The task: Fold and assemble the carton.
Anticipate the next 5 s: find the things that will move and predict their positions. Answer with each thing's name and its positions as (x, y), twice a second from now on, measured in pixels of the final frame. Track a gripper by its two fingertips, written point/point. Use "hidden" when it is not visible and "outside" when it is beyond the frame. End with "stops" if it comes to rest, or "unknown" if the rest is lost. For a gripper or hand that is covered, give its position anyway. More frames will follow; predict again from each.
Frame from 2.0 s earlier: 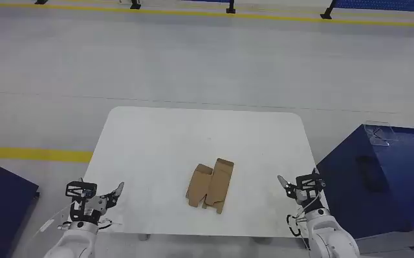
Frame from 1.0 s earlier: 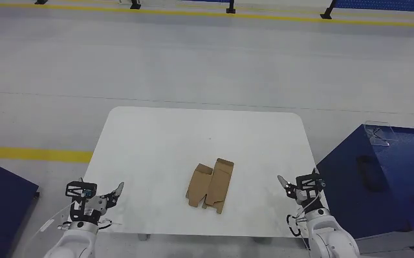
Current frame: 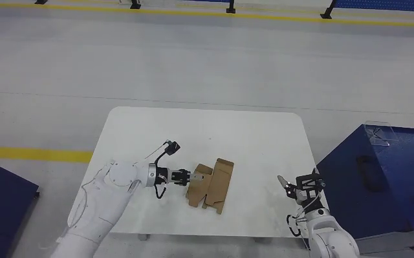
brown cardboard carton: (210, 185) (210, 185) (211, 185) (214, 186) (218, 182) (221, 179) (225, 179) (226, 180) (225, 171) (221, 162) (216, 157)
robot's left gripper: (190, 178)/(203, 177) (192, 179)/(201, 177) (191, 183)/(201, 182) (204, 181)/(204, 181) (200, 169)/(200, 169) (205, 174)/(205, 174) (212, 180)/(212, 180) (203, 174)/(203, 174) (170, 170)/(165, 165) stops
robot's right gripper: (276, 177)/(314, 170) (276, 177)/(314, 170) (276, 177)/(314, 170) (276, 177)/(314, 170) (276, 177)/(314, 170) (258, 181)/(275, 177) (241, 175)/(238, 183) (238, 179)/(238, 179) (237, 173)/(237, 173) (233, 182)/(233, 181) (231, 176)/(231, 176)

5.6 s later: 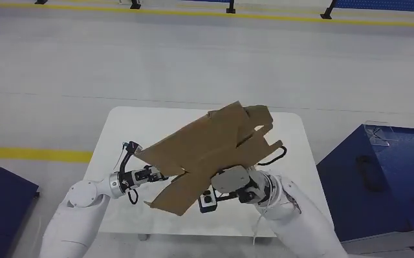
brown cardboard carton: (210, 151) (215, 140) (220, 129) (219, 136) (272, 128) (255, 169) (270, 168) (292, 138) (221, 143) (206, 161) (197, 171)
robot's left gripper: (170, 170)/(165, 165) (170, 170)/(165, 165) (170, 170)/(165, 165) (170, 170)/(165, 165) (170, 170)/(165, 165) (170, 170)/(165, 165) (170, 170)/(165, 165) (170, 170)/(165, 165) (170, 170)/(165, 165) (152, 149)/(134, 146) (175, 174)/(167, 175)
robot's right gripper: (219, 167)/(219, 168) (226, 135)/(226, 136) (245, 133)/(245, 133) (234, 148)/(234, 148) (251, 152)/(251, 151) (257, 181)/(258, 181) (253, 203)/(254, 203) (298, 132)/(299, 131) (236, 153)/(236, 153) (220, 161)/(220, 161) (205, 183)/(205, 183)

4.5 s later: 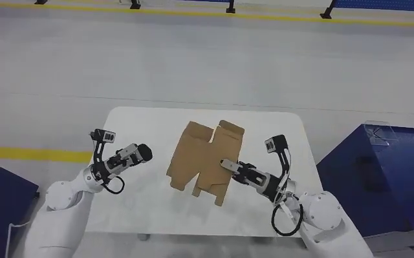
brown cardboard carton: (206, 161) (197, 171) (188, 182) (190, 183) (194, 181) (201, 176) (208, 164) (211, 161) (213, 164) (211, 165) (215, 160)
robot's left gripper: (152, 149)/(134, 146) (175, 174)/(167, 175) (174, 174)/(174, 174) (174, 182)/(174, 182) (177, 184)/(177, 184) (176, 181)/(169, 187) (150, 152)/(172, 175) (185, 164)/(210, 205) (204, 180)/(222, 232) (208, 180)/(226, 231) (208, 179)/(228, 228)
robot's right gripper: (220, 161)/(220, 161) (205, 183)/(205, 183) (201, 180)/(203, 181) (222, 150)/(212, 171) (210, 158)/(208, 167) (227, 144)/(227, 144) (225, 145)/(225, 145) (222, 144)/(222, 144) (220, 143)/(219, 143) (208, 151)/(208, 151) (208, 152)/(208, 152)

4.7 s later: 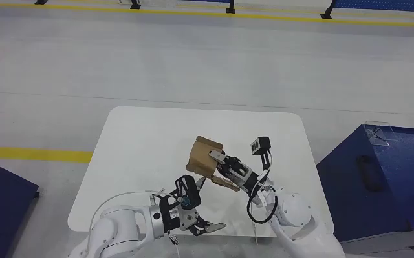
brown cardboard carton: (210, 164) (219, 157) (227, 153) (230, 155) (230, 155) (225, 160) (221, 164) (219, 164) (213, 158) (223, 166) (229, 175)
robot's left gripper: (207, 180)/(226, 230) (204, 177)/(225, 226) (184, 168)/(208, 212) (172, 153)/(206, 194) (165, 155)/(208, 183) (177, 152)/(218, 178) (186, 146)/(218, 168) (204, 153)/(205, 154) (203, 151)/(203, 151) (214, 150)/(214, 150) (216, 154)/(216, 154)
robot's right gripper: (209, 151)/(209, 151) (210, 150)/(210, 150) (241, 128)/(240, 128) (239, 131)/(239, 131) (228, 137)/(228, 137) (222, 143)/(222, 143) (219, 145)/(218, 145) (226, 135)/(213, 156) (260, 119)/(237, 150) (298, 92)/(269, 131) (302, 94)/(273, 134)

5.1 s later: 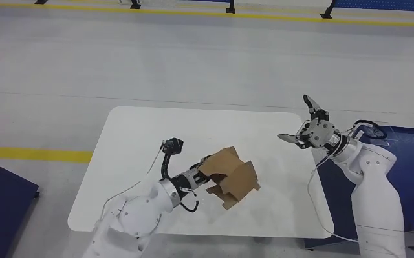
brown cardboard carton: (230, 177) (245, 191) (244, 181) (248, 181) (253, 183) (254, 175) (257, 171) (261, 169) (263, 165) (259, 170) (251, 183)
robot's left gripper: (218, 161)/(218, 161) (232, 191)/(232, 190) (234, 187)/(234, 186) (238, 187)/(238, 187) (243, 191)/(243, 191) (234, 185)/(236, 175) (217, 194)/(224, 160) (220, 203)/(232, 170) (222, 201)/(235, 168) (208, 175)/(210, 141) (207, 173)/(207, 153)
robot's right gripper: (306, 94)/(277, 135) (301, 112)/(274, 156) (296, 117)/(269, 159) (284, 138)/(262, 180) (272, 151)/(256, 183) (255, 166)/(255, 166) (264, 159)/(264, 160) (270, 161)/(270, 162) (272, 154)/(271, 154) (263, 161)/(263, 161) (254, 179)/(253, 179)

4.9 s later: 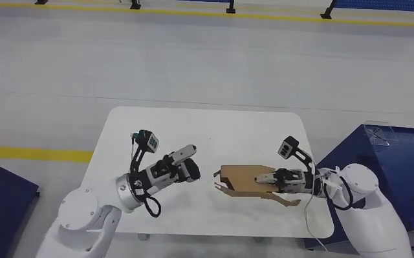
brown cardboard carton: (251, 183) (250, 185) (248, 186) (250, 185) (246, 189) (246, 188) (246, 167) (241, 157) (241, 160) (237, 169) (233, 176)
robot's left gripper: (199, 165)/(192, 146) (218, 178)/(224, 159) (215, 173)/(213, 158) (224, 181)/(232, 165) (230, 185)/(239, 172) (218, 169)/(225, 157) (193, 146)/(183, 137) (170, 157)/(160, 150) (197, 201)/(191, 170) (212, 205)/(211, 175) (212, 206)/(217, 175)
robot's right gripper: (254, 179)/(254, 179) (253, 185)/(253, 185) (250, 187)/(250, 187) (252, 185)/(252, 185) (249, 189)/(249, 189) (249, 188)/(249, 188) (250, 169)/(250, 169) (249, 161)/(249, 161) (257, 165)/(256, 165) (251, 172)/(251, 172) (247, 179)/(246, 179)

